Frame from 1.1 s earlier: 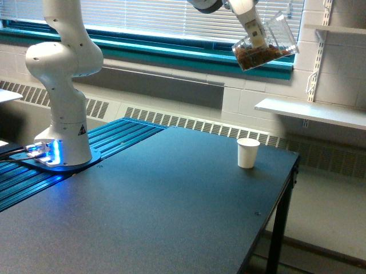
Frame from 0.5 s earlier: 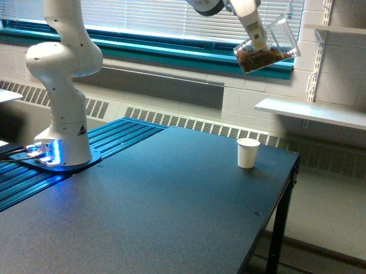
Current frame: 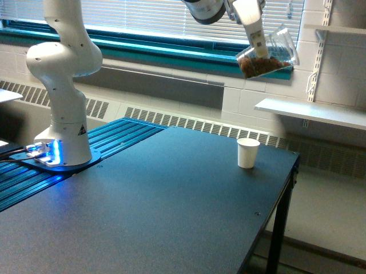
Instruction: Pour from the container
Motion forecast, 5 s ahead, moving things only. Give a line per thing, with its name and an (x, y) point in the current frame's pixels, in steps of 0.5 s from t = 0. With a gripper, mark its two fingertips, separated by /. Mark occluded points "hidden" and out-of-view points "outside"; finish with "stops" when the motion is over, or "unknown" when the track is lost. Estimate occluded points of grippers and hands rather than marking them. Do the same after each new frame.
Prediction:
clear plastic cup: (268, 54) (262, 62) (254, 68) (248, 75) (241, 83) (234, 95) (231, 104) (228, 112) (227, 118) (228, 123) (229, 125)
gripper: (264, 59)/(264, 59) (258, 67)/(258, 68) (252, 72)/(251, 73) (246, 78)/(246, 79) (240, 85)/(240, 85) (233, 97)/(232, 97) (230, 106)/(230, 106) (226, 115)/(226, 115) (226, 120)/(226, 119) (227, 125)/(226, 125) (229, 127)/(228, 127)

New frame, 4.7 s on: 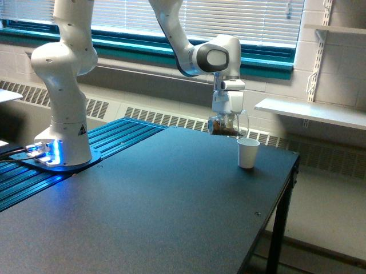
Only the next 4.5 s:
clear plastic cup: (228, 124) (230, 126) (231, 126) (232, 126) (232, 125) (232, 124) (233, 122) (233, 122) stops
gripper: (228, 126)/(227, 126) (229, 128)/(229, 127) (230, 128)/(229, 128) (231, 128)/(230, 127) (230, 127)/(229, 127) (230, 125)/(229, 125) (232, 123)/(231, 123) (232, 122)/(231, 121) stops

